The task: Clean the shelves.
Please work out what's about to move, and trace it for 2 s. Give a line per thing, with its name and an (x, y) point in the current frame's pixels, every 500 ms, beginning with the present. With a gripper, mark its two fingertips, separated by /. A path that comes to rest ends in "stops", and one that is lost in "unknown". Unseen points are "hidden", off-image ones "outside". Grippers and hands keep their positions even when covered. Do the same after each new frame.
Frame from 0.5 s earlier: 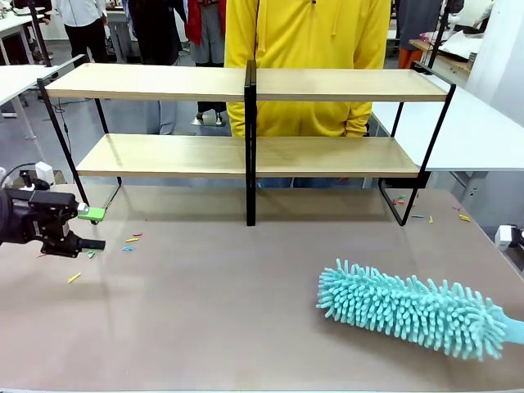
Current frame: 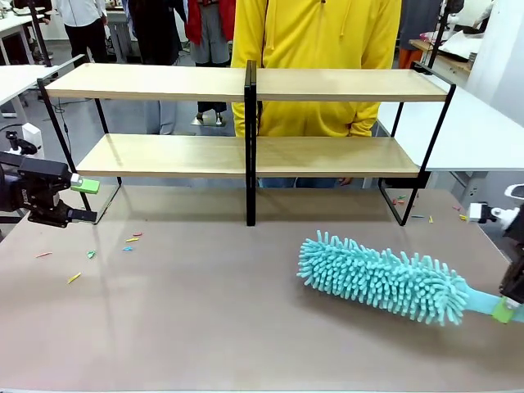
turquoise microfiber duster: (403, 283) (391, 303) stops
right gripper: (499, 318)/(499, 308) (497, 280)/(490, 273) outside outside outside

